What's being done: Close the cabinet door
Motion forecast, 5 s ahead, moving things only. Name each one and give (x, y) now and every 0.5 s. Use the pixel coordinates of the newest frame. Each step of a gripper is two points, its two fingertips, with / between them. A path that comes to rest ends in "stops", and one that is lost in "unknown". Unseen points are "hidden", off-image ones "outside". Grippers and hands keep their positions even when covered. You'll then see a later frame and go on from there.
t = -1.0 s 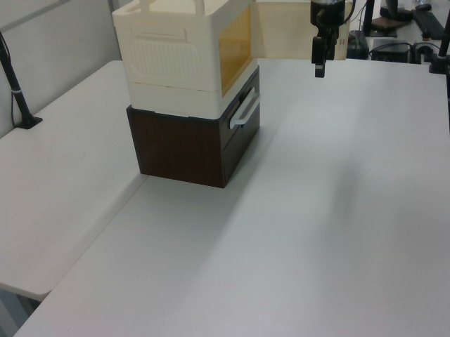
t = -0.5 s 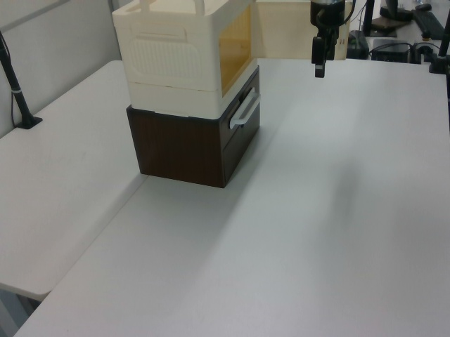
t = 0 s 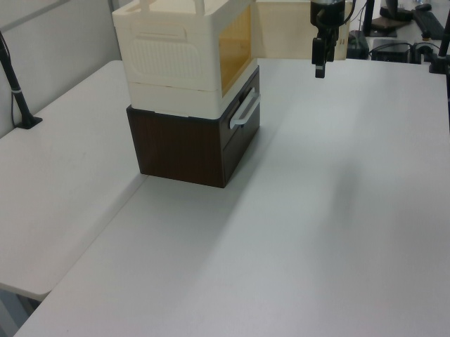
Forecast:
cream cabinet door with orange handle: (302, 31) (302, 31) (302, 31) (302, 31) (302, 31) (302, 31) (297, 37) (270, 45) (243, 51) (237, 51) (235, 51)
gripper: (330, 60)/(322, 76) (326, 71)/(325, 73) (322, 56)/(322, 56) outside outside outside (321, 7)/(321, 7) (291, 25)/(291, 25) (260, 32)/(260, 32) (250, 28)/(250, 28) (244, 21)/(244, 21)

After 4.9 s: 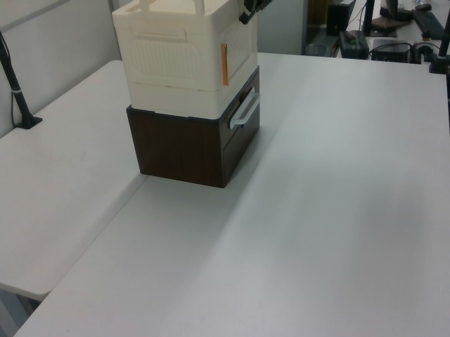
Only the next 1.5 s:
gripper: (244, 21)/(244, 21) (258, 45)/(257, 45) (294, 75)/(294, 75) (326, 68)/(325, 71)

